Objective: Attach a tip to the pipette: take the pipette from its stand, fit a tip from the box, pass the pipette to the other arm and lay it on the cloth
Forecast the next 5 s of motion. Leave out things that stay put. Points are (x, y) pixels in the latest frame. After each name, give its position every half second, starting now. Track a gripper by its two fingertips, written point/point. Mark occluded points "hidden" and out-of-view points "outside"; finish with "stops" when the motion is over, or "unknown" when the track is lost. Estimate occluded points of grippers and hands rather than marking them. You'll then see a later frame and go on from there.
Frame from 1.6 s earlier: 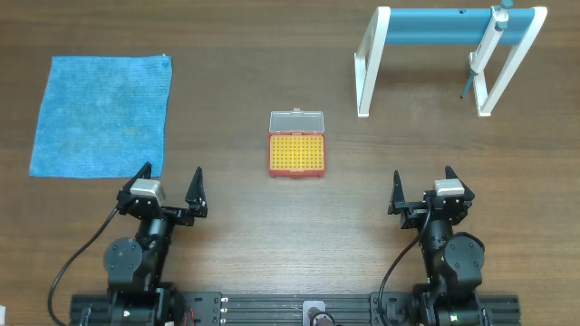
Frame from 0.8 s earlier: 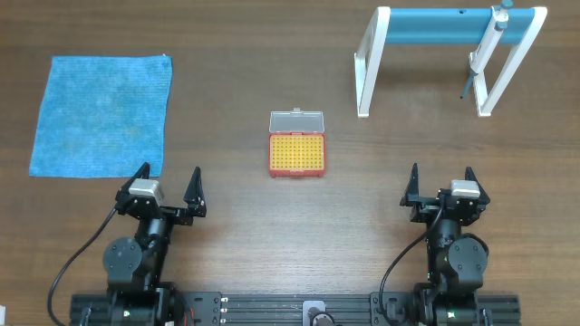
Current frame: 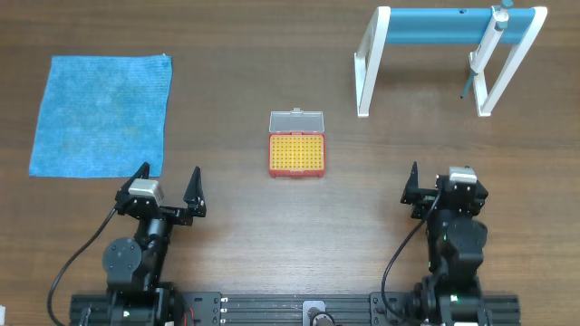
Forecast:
white and blue pipette: (487, 45) (487, 45) (487, 45) (487, 45) (488, 45) (469, 46) (373, 53) (299, 112) (294, 115) (290, 117) (289, 119)
robot's right gripper: (417, 162)/(464, 167) (480, 89)/(530, 86) (464, 58)/(507, 52) (466, 47)/(496, 44) (479, 46)/(485, 45) (480, 46)/(486, 45) (357, 57)/(361, 51) (286, 117)/(289, 112) (282, 121)/(285, 116) stops

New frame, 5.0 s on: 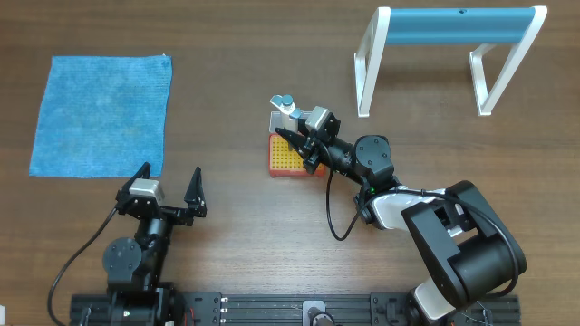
white and blue pipette: (289, 119) (291, 117) (292, 115) (295, 91) (295, 101) (285, 123) (284, 124) (278, 114) (259, 104) (213, 103) (161, 105)
yellow pipette tip: (291, 151) (293, 152) (294, 153) (291, 149) (285, 175) (281, 208) (278, 212) (271, 203) (258, 193) (213, 189) (159, 187)
robot's left gripper: (149, 160)/(196, 165) (149, 160)/(196, 165) (149, 160)/(196, 165) (149, 160)/(196, 165) (182, 160)/(211, 172) (224, 124)/(228, 146) (289, 89)/(280, 119) (304, 95)/(303, 100) (277, 75)/(277, 80) (242, 92)/(246, 90) (120, 107)/(129, 105)
robot's right gripper: (280, 124)/(283, 120) (279, 123)/(282, 119) (282, 122)/(286, 118) (285, 88)/(290, 81) (278, 113)/(281, 109) (270, 145)/(271, 142) (270, 132)/(272, 128) (269, 132)/(271, 129) (290, 141)/(300, 124) (431, 142)/(482, 135) (454, 203)/(510, 208)

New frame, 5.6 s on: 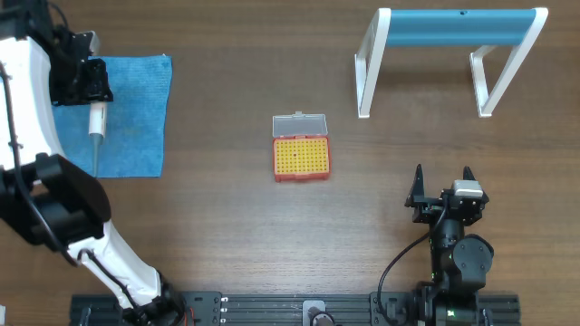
white and blue pipette: (98, 107) (111, 105) (124, 102) (128, 106) (122, 109) stops
yellow pipette tip: (95, 184) (110, 175) (124, 166) (127, 165) (120, 167) stops
robot's left gripper: (100, 90)/(108, 89) (123, 72)/(130, 71) (129, 76)/(136, 76) (120, 83)/(157, 78) outside (0, 144)/(101, 150) (119, 148)/(177, 151) (137, 162)/(185, 161) stops

